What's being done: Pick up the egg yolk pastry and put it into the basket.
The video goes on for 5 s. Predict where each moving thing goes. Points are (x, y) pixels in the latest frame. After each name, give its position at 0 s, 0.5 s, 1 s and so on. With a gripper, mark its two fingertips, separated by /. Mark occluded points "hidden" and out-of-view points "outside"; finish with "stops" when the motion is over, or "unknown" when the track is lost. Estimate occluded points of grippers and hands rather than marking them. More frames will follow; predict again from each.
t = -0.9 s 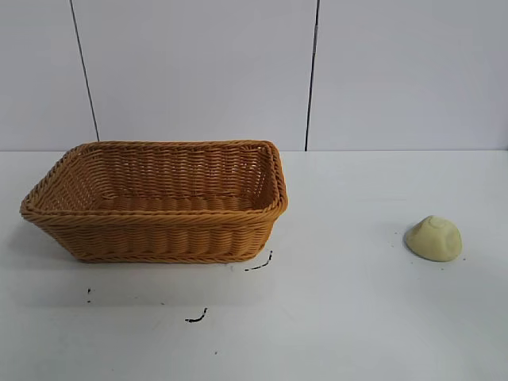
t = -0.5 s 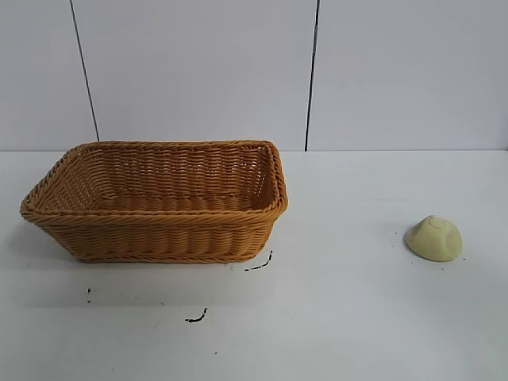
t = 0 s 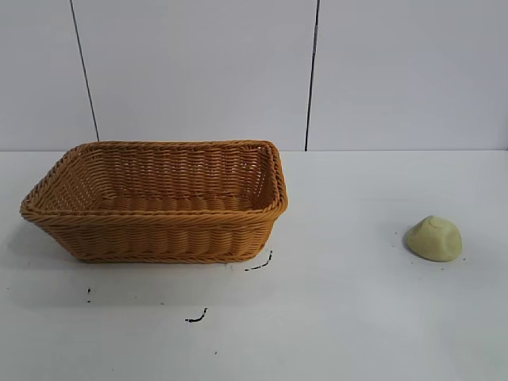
pale yellow egg yolk pastry: (434, 239) (434, 239) (434, 239) (434, 239) (434, 239) (434, 239) (437, 227) (442, 154) (399, 81) (284, 71) (175, 169)
robot's right gripper: outside outside (479, 119)/outside (444, 146)/(487, 146) (416, 175)/(457, 175) (403, 232)/(442, 232) (414, 242)/(437, 242) (426, 166)/(432, 166) (408, 64)/(414, 64) (269, 70)/(274, 70) (163, 172)/(169, 171)

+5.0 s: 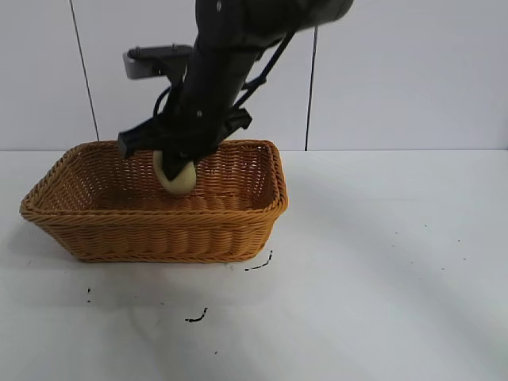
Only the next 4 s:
pale yellow egg yolk pastry: (175, 169) (179, 203) stops
robot's right gripper: (163, 172)/(169, 171) (153, 219)/(190, 207) (157, 93)/(201, 90) (307, 89)/(344, 87) (398, 82)/(437, 83) (421, 76)/(464, 79) outside outside outside

